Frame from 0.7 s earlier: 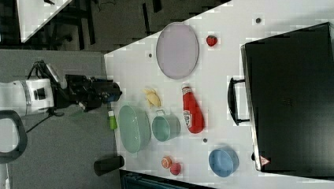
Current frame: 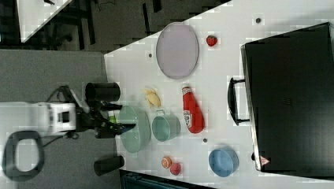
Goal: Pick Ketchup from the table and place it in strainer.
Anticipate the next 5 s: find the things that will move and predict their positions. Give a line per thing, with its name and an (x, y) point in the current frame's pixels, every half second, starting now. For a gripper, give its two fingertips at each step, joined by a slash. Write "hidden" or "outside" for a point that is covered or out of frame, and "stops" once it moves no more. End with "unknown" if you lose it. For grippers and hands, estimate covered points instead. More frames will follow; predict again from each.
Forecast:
red ketchup bottle: (193, 111) (193, 111) (193, 111) (192, 110) (191, 109) (189, 109) (164, 111) (141, 115) (123, 122) (126, 124) (130, 126)
black robot gripper: (135, 125)/(122, 107) (156, 121)/(146, 108) (178, 117)/(169, 110) (191, 115)/(184, 111) (194, 114)/(187, 111) (196, 113)/(189, 111) (172, 116)/(165, 114) (148, 121)/(141, 119) (129, 128)/(123, 126) (133, 131)/(126, 129) (136, 134)/(130, 132)

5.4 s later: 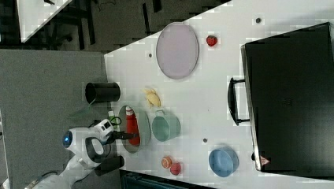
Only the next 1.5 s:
black robot gripper: (139, 136)/(132, 134) (137, 123)/(127, 115) (135, 110)/(122, 96) (134, 103)/(120, 85)

